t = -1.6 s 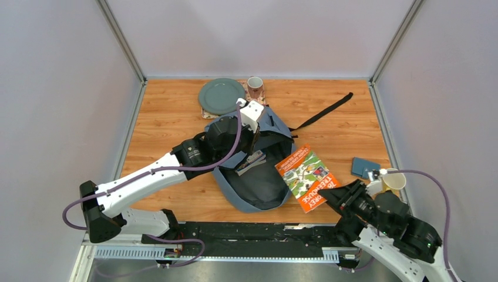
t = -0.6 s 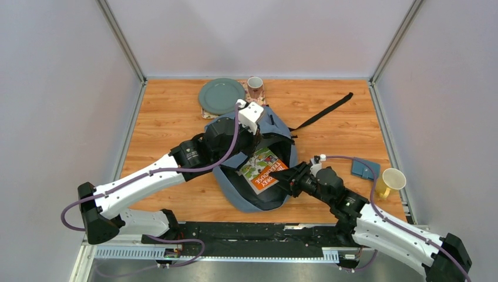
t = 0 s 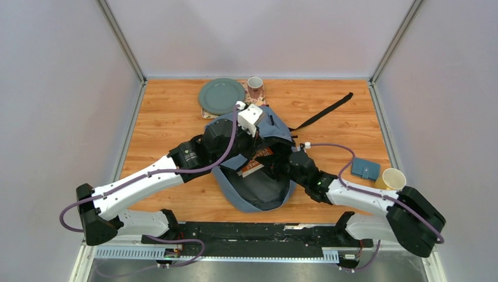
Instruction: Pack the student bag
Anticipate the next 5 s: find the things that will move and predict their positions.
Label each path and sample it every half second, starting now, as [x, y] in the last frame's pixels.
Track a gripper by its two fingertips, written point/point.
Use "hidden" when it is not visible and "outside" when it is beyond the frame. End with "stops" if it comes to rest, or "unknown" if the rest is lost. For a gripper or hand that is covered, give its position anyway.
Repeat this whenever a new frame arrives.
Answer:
robot's left gripper: [264, 139]/[264, 139] [261, 142]/[261, 142] [258, 146]/[258, 146] [263, 166]/[270, 173] [229, 149]/[246, 159] [193, 162]/[209, 159] [207, 157]/[219, 152] [214, 154]/[214, 154] [213, 160]/[213, 160] [213, 163]/[213, 163] [212, 164]/[212, 164]
robot's right gripper: [257, 159]/[258, 162] [246, 149]/[249, 157] [257, 155]/[268, 167] [301, 171]/[311, 183] [308, 169]/[320, 181] [264, 180]/[282, 183] [247, 188]/[266, 188] [231, 182]/[250, 180] [216, 176]/[225, 175] [211, 175]/[219, 173] [211, 173]/[216, 172]

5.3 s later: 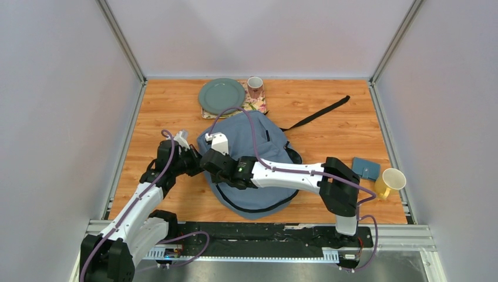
robot's left gripper: [213, 164]/[213, 164] [213, 165]/[213, 165] [214, 164]/[214, 164] [209, 160]/[209, 160] [203, 162]/[211, 157] [208, 182]/[216, 176] [218, 190]/[224, 186] [220, 186]/[220, 186] [217, 181]/[217, 181] [207, 177]/[207, 177] [202, 178]/[213, 173]
robot's right gripper: [214, 171]/[215, 171] [218, 178]/[218, 178] [227, 194]/[227, 194] [238, 202]/[238, 202] [237, 198]/[237, 198] [235, 197]/[235, 197] [235, 200]/[235, 200] [240, 202]/[240, 202] [261, 197]/[261, 197] [271, 195]/[271, 195] [271, 195]/[271, 195]

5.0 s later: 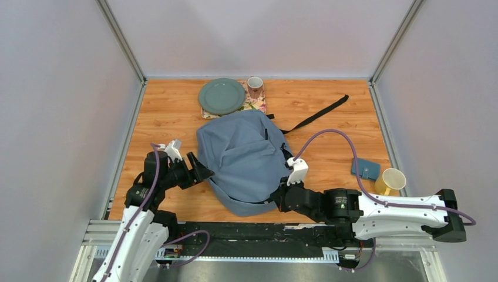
robot's left gripper: [201, 178]/[213, 172] [203, 192]/[213, 184] [212, 198]/[224, 192] [223, 195]/[237, 192] [222, 190]/[222, 190] [212, 187]/[212, 187] [206, 188]/[206, 188] [194, 182]/[211, 183] [225, 176]/[240, 188] [255, 184]/[265, 202] [263, 198]/[267, 205]
robot's right gripper: [272, 195]/[272, 195] [268, 195]/[268, 195] [264, 196]/[264, 196] [263, 195]/[263, 195] [271, 192]/[271, 192] [277, 189]/[277, 189] [283, 185]/[283, 185] stops

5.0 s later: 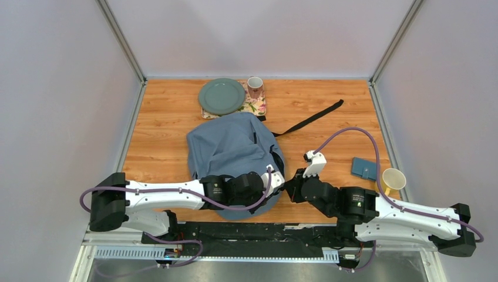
blue-grey backpack: [236, 165] [235, 167] [233, 169] [231, 171] [233, 169] [239, 163] [248, 167] [254, 169] stops
robot's left gripper: [264, 200]/[266, 203] [257, 208]/[257, 208] [250, 217]/[250, 217] [243, 221]/[243, 221] [241, 222]/[241, 222] [232, 202]/[245, 217] [221, 179]/[239, 193] [238, 150]/[258, 160] [265, 137]/[283, 145] [272, 140]/[287, 147] [275, 141]/[288, 147]
robot's right gripper: [285, 184]/[285, 184] [288, 177]/[288, 177] [283, 169]/[283, 169] [275, 161]/[275, 161] [270, 148]/[270, 148] [291, 145]/[291, 145] [301, 159]/[301, 159] [295, 171]/[295, 171] stops

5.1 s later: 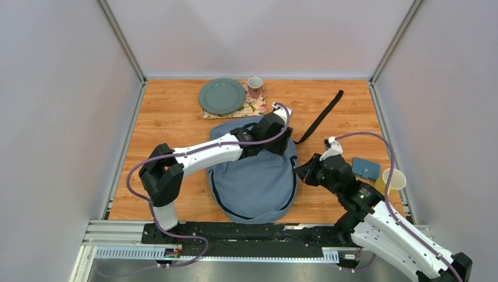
blue-grey backpack: [254, 169] [254, 169] [254, 169] [254, 169] [254, 169] [254, 169] [251, 171] [251, 174] [248, 176] stops
robot's left gripper: [276, 142]/[287, 147] [281, 145]/[281, 145] [275, 147]/[275, 147] [272, 146]/[272, 146] [271, 147]/[271, 147] [231, 148]/[231, 148] [215, 152]/[215, 152] [216, 157]/[216, 157] [210, 167]/[213, 167] [203, 167]/[214, 165] [189, 169]/[206, 167]
robot's right gripper: [295, 170]/[295, 170] [294, 169]/[298, 170] [285, 159]/[291, 161] [277, 160]/[284, 161] [281, 158]/[281, 158] [284, 157]/[284, 157] [278, 159]/[278, 159] [279, 163]/[280, 163] [284, 157]/[287, 158] [290, 157]/[296, 159] [292, 158]/[302, 160]

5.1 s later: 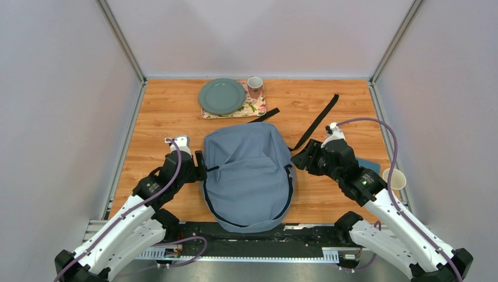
small teal wallet: [366, 168] [366, 168] [366, 168] hidden [365, 169] [363, 169] [362, 169] [356, 166] [344, 164] [332, 162] [327, 159]
robot's left gripper: [187, 169]/[205, 167] [175, 172]/[196, 172] [178, 173]/[198, 175] [176, 171]/[198, 173] [176, 170]/[198, 171] [174, 169]/[196, 170] [173, 168]/[195, 170] stops
robot's right gripper: [292, 158]/[303, 161] [294, 161]/[309, 167] [306, 158]/[323, 169] [332, 145]/[350, 158] [348, 151]/[364, 165] [339, 151]/[355, 164] [350, 148]/[366, 162] [331, 148]/[347, 160] [326, 145]/[342, 157] [336, 157]/[351, 169] [332, 159]/[336, 162]

